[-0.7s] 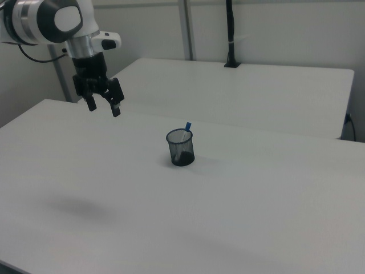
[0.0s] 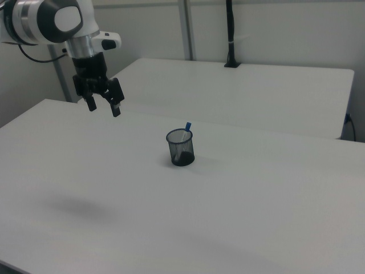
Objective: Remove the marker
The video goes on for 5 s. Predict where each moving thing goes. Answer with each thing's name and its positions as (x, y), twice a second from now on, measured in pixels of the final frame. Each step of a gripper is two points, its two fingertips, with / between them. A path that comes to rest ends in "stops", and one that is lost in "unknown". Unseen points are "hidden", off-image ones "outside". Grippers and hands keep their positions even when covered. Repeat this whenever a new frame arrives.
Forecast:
white marker with blue cap: (182, 142) (182, 142) (182, 142) (182, 142) (182, 142) (183, 142) (184, 142) (185, 137) (182, 124) (163, 128) (144, 132)
gripper: (117, 115)/(95, 110) (124, 114)/(102, 109) (150, 114)/(129, 109) (177, 119)/(157, 114) (191, 121)/(174, 117) (196, 128)/(183, 124) (194, 129)/(187, 126) (192, 127)/(189, 125) (192, 102)/(189, 101) (182, 91)/(179, 89) (154, 108)/(151, 107)

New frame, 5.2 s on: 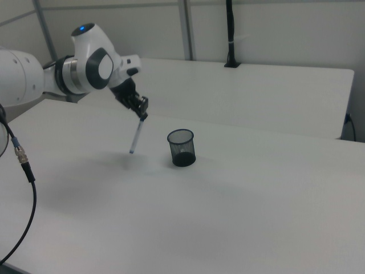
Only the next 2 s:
white marker with blue cap: (137, 134) (136, 160) stops
gripper: (146, 117)/(142, 116) (144, 139)/(137, 138) (146, 133)/(129, 129) (127, 120)/(108, 117) (113, 115)/(92, 113)

